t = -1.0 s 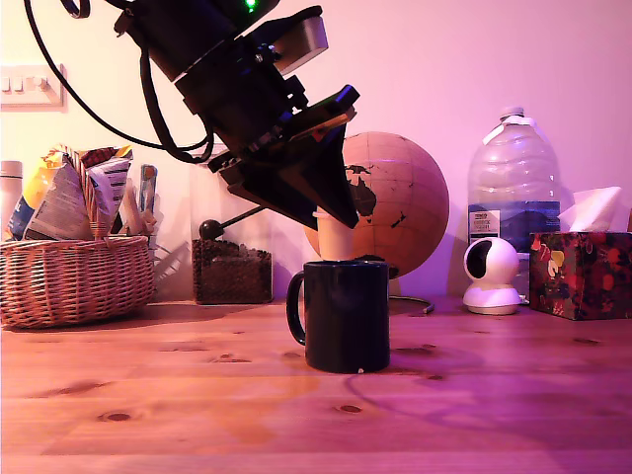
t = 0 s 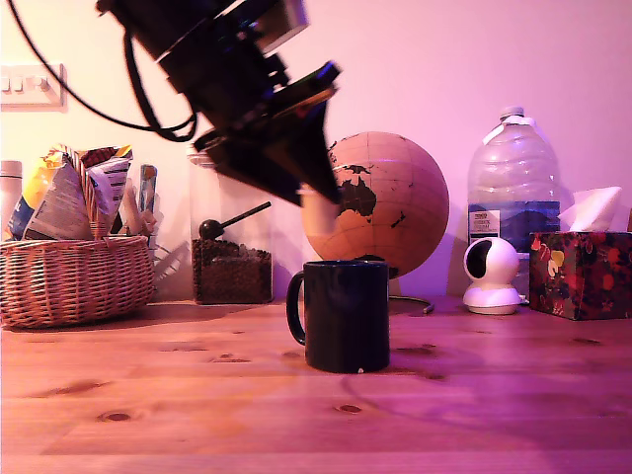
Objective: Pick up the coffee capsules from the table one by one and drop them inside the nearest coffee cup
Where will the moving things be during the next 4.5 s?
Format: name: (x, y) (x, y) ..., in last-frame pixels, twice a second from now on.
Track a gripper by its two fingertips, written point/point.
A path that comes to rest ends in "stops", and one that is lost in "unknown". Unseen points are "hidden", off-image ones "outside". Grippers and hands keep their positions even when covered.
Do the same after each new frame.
beige coffee capsule: (318, 210) (325, 166) (338, 206) (343, 221) (341, 224) hidden hidden hidden hidden hidden
gripper: (309, 204)/(335, 198) (309, 162)/(334, 154) (331, 202)/(355, 196) (336, 216)/(360, 211) (334, 221)/(358, 216) (323, 219)/(367, 212) (330, 219)/(368, 208) (297, 161)/(299, 160) (144, 194)/(144, 194) (18, 237)/(18, 237)

